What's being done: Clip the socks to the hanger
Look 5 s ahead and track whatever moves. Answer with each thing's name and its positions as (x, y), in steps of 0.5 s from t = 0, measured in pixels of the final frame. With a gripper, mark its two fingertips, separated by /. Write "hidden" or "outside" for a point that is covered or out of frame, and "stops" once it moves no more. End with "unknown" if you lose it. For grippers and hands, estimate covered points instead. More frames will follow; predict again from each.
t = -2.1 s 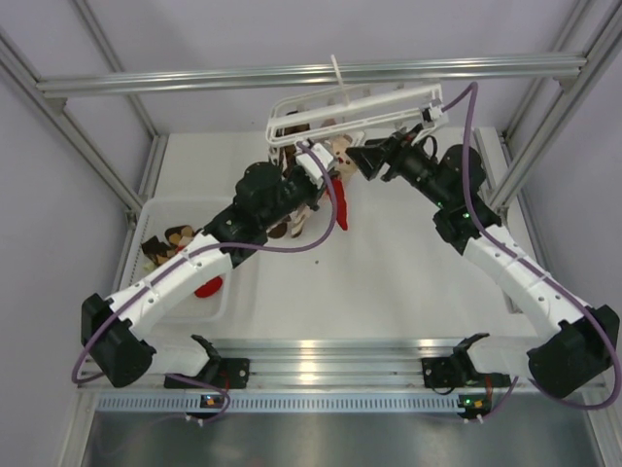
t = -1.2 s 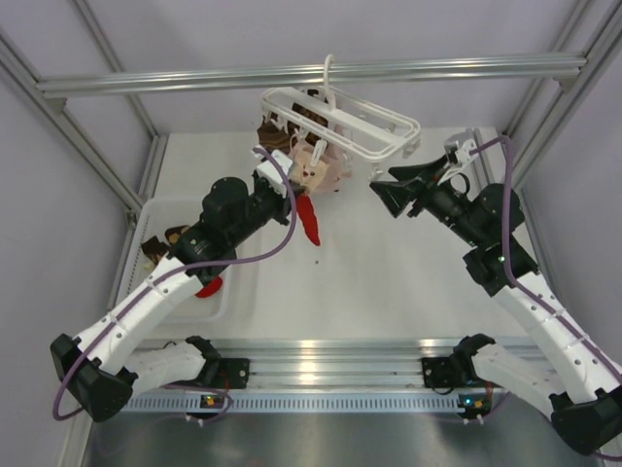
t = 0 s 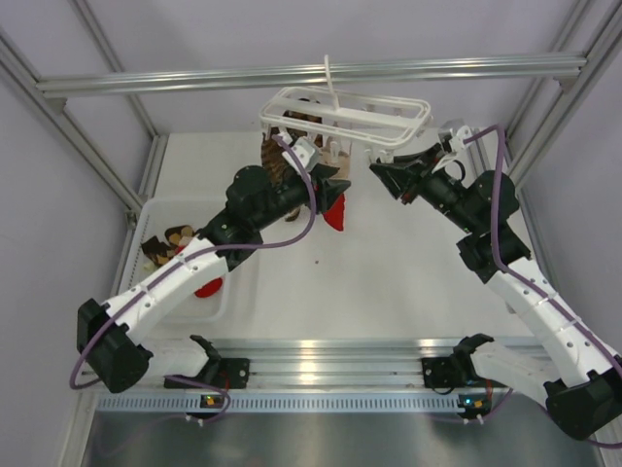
robot's left gripper: (338, 170)/(349, 182) (359, 159)/(374, 174) (370, 154)/(377, 161) (371, 160)/(375, 164) (372, 165)/(376, 170) (374, 166)/(378, 170) (373, 166)/(377, 170) (375, 166)/(378, 170) (374, 168)/(384, 181) (274, 157)/(291, 166) (186, 220)/(209, 221)
robot's right gripper: (373, 163)/(378, 159) (374, 162)/(379, 158) (376, 164)/(381, 160) (391, 164)/(410, 155) (379, 183)/(399, 159) (366, 188)/(376, 181) (370, 165)/(384, 158) (367, 161)/(379, 154) (373, 156)/(374, 155) stops

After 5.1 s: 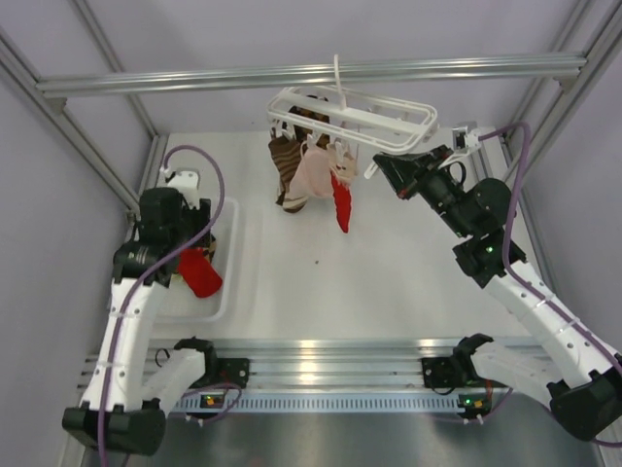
red and beige sock: (197, 268) (197, 268) (197, 269) (197, 274) (198, 276) (199, 283) (200, 283) (203, 247) (282, 214) (337, 206) (358, 200)
robot's left gripper: (184, 228)/(206, 229) (183, 234)/(199, 236) (188, 249)/(202, 251) (197, 255)/(197, 255) (198, 265)/(198, 265) (189, 270)/(204, 274) (196, 276)/(203, 278) (200, 243)/(200, 243) (266, 198)/(266, 198) (347, 203)/(347, 203) (351, 192)/(351, 192)

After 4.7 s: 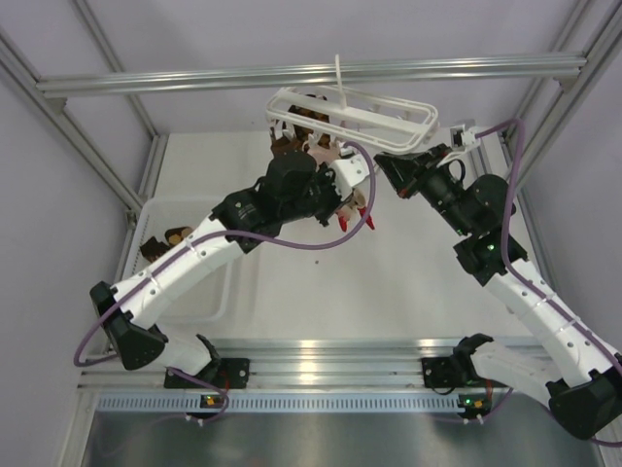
white clip hanger: (352, 118) (352, 118) (351, 118) (351, 118) (351, 118) (351, 116) (346, 116) (334, 116) (326, 121) (325, 125) (331, 124)
red and beige sock: (341, 184) (340, 185) (341, 188) (341, 187) (342, 188) (341, 189) (340, 188) (318, 183) (294, 185) (302, 192) (303, 189)
red and beige sock: (357, 201) (360, 197) (366, 192) (370, 190) (370, 190) (372, 190) (369, 193) (333, 191) (295, 190) (304, 197) (315, 196)
pink socks: (320, 166) (320, 166) hidden hidden hidden hidden (313, 159) (318, 153) (337, 166) (333, 174) (322, 164)
brown striped socks: (288, 166) (287, 166) (286, 166) (286, 166) (287, 166) (286, 166) (282, 157) (283, 132) (317, 137) (330, 153) (301, 127)
robot's left gripper: (349, 198)/(349, 198) (353, 192)/(353, 192) (358, 184)/(358, 184) (363, 182)/(363, 182) (364, 177)/(364, 177) (365, 175)/(365, 175) (363, 184)/(363, 184) (326, 191)/(326, 191) (265, 200)/(281, 209) (286, 181)/(300, 196) (300, 174)/(311, 188)
robot's right gripper: (379, 154)/(380, 153) (378, 154)/(379, 153) (377, 154)/(378, 154) (377, 154)/(378, 154) (378, 154)/(380, 153) (373, 159)/(382, 155) (367, 172)/(393, 159) (385, 191)/(415, 172) (387, 196)/(415, 177) (378, 195)/(403, 178) (376, 197)/(396, 179)

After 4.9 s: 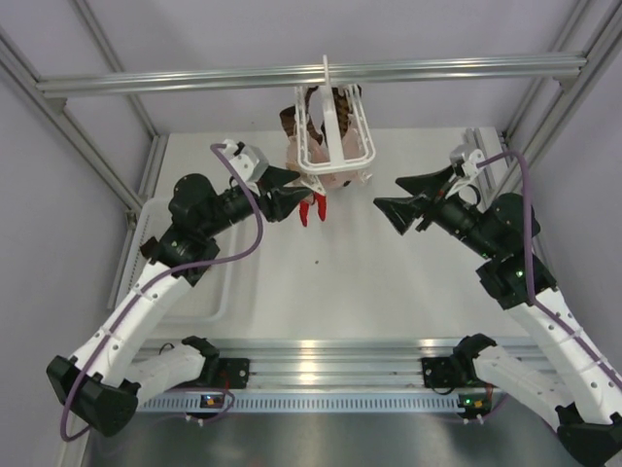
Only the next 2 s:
red and beige sock: (317, 197) (304, 192) (313, 194) (308, 193) (304, 192)
brown striped socks: (299, 126) (313, 134) (308, 127) stops
robot's left gripper: (300, 174)/(311, 187) (305, 179)/(316, 196) (310, 179)/(314, 185) (298, 190)/(312, 207) (230, 213)/(261, 225)
robot's right gripper: (376, 197)/(397, 179) (369, 191)/(384, 177) (369, 189)/(380, 175) (373, 187)/(386, 172) (385, 222)/(414, 201)

